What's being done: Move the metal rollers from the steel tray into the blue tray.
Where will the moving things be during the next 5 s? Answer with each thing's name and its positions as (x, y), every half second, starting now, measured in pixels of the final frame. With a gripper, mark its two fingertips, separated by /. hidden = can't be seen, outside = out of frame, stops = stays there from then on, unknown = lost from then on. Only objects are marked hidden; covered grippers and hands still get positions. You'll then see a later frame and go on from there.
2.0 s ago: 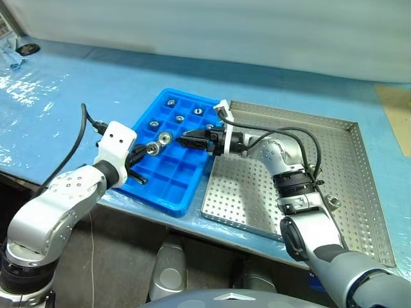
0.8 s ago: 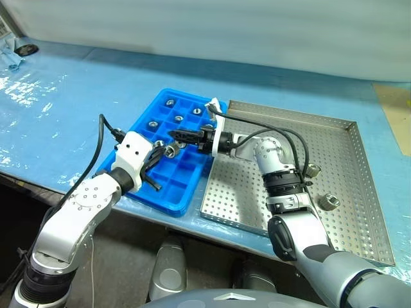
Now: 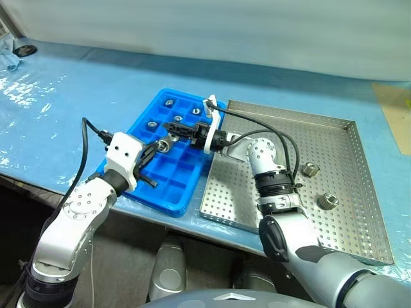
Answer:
metal roller: (173, 135) (182, 110) (167, 128) hidden hidden hidden hidden hidden hidden (157, 144) (142, 148)
metal roller: (164, 145) (161, 153) (170, 162) (161, 166) (141, 169) (130, 172) (132, 170) (135, 166) (141, 155) (155, 157) (156, 161)
metal roller: hidden hidden (289, 189) (294, 193) (301, 198) (315, 208) (324, 215) (326, 216) (322, 213) (308, 200) (294, 191)
metal roller: (328, 201) (328, 201) (328, 200) (334, 205) (343, 213) (359, 227) (369, 237) (370, 239) (367, 235) (349, 217) (335, 204)
left gripper: (161, 145)/(157, 142) (157, 154)/(153, 151) (165, 161)/(162, 158) (156, 165)/(152, 163) (136, 171)/(132, 169) (125, 174)/(120, 172) (127, 172)/(122, 170) (130, 167)/(125, 166) (136, 156)/(131, 153) (152, 157)/(147, 155) (153, 162)/(149, 160)
right gripper: (163, 124)/(167, 126) (175, 96)/(177, 99) (155, 118)/(160, 118) (146, 126)/(152, 123) (140, 132)/(146, 128) (141, 135)/(148, 129) (148, 134)/(154, 130) (151, 136)/(158, 131) (148, 130)/(155, 128) (141, 114)/(158, 101) (146, 115)/(163, 103)

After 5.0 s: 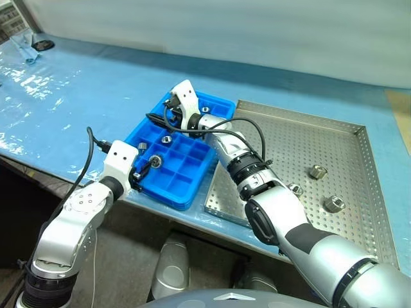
metal roller: (142, 148) (141, 148) (138, 148) hidden hidden hidden hidden (108, 164) (102, 169) (97, 175) (94, 177)
metal roller: (156, 161) (161, 167) (167, 164) (164, 163) (159, 164) (150, 166) (149, 166) hidden hidden (133, 179) (131, 180)
metal roller: (294, 191) (293, 190) (291, 188) hidden (276, 183) (270, 179) (270, 179) (264, 176) (258, 175) (255, 175) (254, 174)
metal roller: (335, 204) (333, 203) (331, 201) (324, 196) hidden hidden (308, 185) (302, 181) (295, 178) (291, 177) (289, 175)
left gripper: (153, 162)/(149, 160) (159, 167)/(155, 166) (150, 145)/(130, 138) (152, 129)/(129, 123) (174, 128)/(150, 120) (175, 133)/(153, 120) (187, 133)/(168, 117) (217, 140)/(202, 121) (244, 152)/(233, 131) (260, 171)/(252, 149) (264, 184)/(259, 162)
right gripper: (146, 115)/(163, 103) (146, 117)/(162, 105) (144, 121)/(158, 106) (161, 120)/(174, 108) (190, 119)/(202, 106) (203, 125)/(215, 112) (224, 136)/(235, 122) (250, 145)/(263, 131) (275, 156)/(290, 144) (285, 168)/(300, 156) (285, 174)/(300, 162)

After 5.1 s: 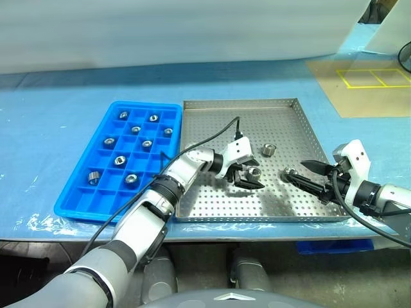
metal roller: (254, 174) (254, 174) (254, 175) (255, 178) (259, 181) (263, 186) (269, 192) (273, 185) (274, 184) (274, 183) (275, 181)
left gripper: (265, 186)/(259, 164) (266, 185)/(259, 163) (268, 183)/(259, 159) (267, 184)/(258, 162) (266, 185)/(259, 166) (265, 189)/(259, 169) (266, 194)/(263, 183) (271, 193)/(269, 186) (274, 197)/(271, 181) (278, 195)/(273, 178) (274, 186)/(272, 182)
right gripper: (285, 175)/(300, 162) (284, 172)/(300, 160) (284, 169)/(300, 157) (281, 165)/(298, 153) (279, 164)/(295, 152) (276, 163)/(293, 151) stops

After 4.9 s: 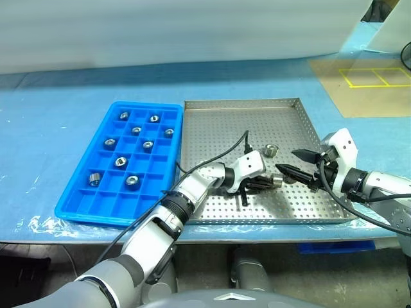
metal roller: (275, 181) hidden hidden hidden (206, 146) (198, 145) (193, 147) (189, 148) (190, 142) (191, 135) (182, 134)
left gripper: (275, 186)/(273, 182) (272, 185)/(270, 182) (268, 155)/(258, 139) (246, 147)/(237, 133) (229, 134)/(221, 119) (211, 134)/(205, 120) (200, 145)/(199, 131) (192, 153)/(194, 141) (197, 145)/(196, 135) (201, 137)/(197, 130) (191, 138)/(186, 129)
right gripper: (275, 165)/(291, 152) (275, 162)/(292, 150) (270, 161)/(286, 148) (263, 163)/(278, 150) (256, 168)/(270, 155) (251, 171)/(265, 158) (248, 172)/(262, 159) (246, 173)/(259, 160) (242, 172)/(254, 158) (238, 171)/(250, 157) (218, 159)/(227, 144)

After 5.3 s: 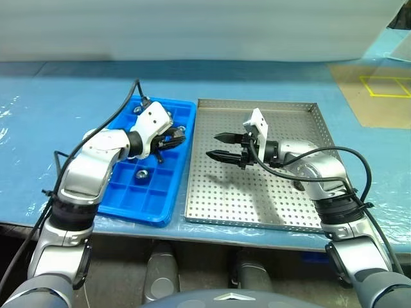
metal roller: hidden hidden (127, 158) (134, 155) (138, 153) (141, 151) (129, 156) (106, 168) (99, 172) (98, 173) (96, 175)
metal roller: (142, 175) (150, 172) (160, 168) (166, 166) (170, 164) (173, 163) hidden hidden hidden hidden hidden
metal roller: (177, 133) (156, 152) (134, 172) (135, 175) (140, 176) (145, 176) hidden (107, 195) (106, 196) stops
metal roller: (301, 184) hidden hidden hidden hidden (339, 207) hidden (295, 178) (294, 177) (293, 176) (292, 175)
left gripper: (186, 138)/(180, 128) (166, 153)/(155, 145) (143, 171)/(129, 164) (145, 170)/(129, 163) (149, 166)/(130, 160) (153, 163)/(132, 156) (188, 147)/(170, 134) (218, 147)/(204, 131) (229, 150)/(217, 133) (234, 154)/(224, 135) (240, 158)/(231, 137)
right gripper: (205, 153)/(214, 137) (196, 157)/(201, 140) (187, 162)/(189, 144) (187, 163)/(189, 145) (187, 163)/(190, 145) (188, 162)/(190, 144) (210, 151)/(218, 136) (259, 149)/(274, 138) (273, 157)/(288, 147) (276, 167)/(291, 158) (280, 176)/(293, 169)

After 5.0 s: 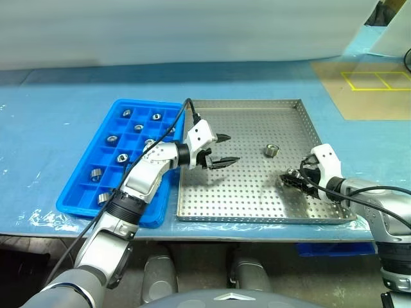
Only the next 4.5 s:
metal roller: (96, 175) (98, 172) (102, 170) (107, 167) (116, 162) (125, 157) (132, 154) hidden hidden (103, 168)
metal roller: hidden hidden hidden hidden hidden (158, 167) (165, 165) (167, 163) hidden hidden
metal roller: (292, 175) (267, 162) (236, 146) (208, 132) (192, 139) (181, 147) (188, 150) (194, 153) hidden hidden
left gripper: (240, 158)/(231, 137) (226, 159)/(215, 140) (208, 161)/(194, 142) (190, 162)/(174, 146) (179, 169)/(163, 153) (170, 175)/(152, 159) (171, 172)/(152, 156) (179, 163)/(160, 147) (196, 154)/(180, 137) (216, 152)/(203, 135)
right gripper: (280, 176)/(293, 169) (256, 165)/(266, 157) (226, 151)/(235, 142) (198, 137)/(207, 128) (184, 146)/(192, 134) (174, 154)/(181, 142) (183, 156)/(189, 144) (191, 148)/(199, 134) (220, 136)/(233, 124) (259, 132)/(279, 126)

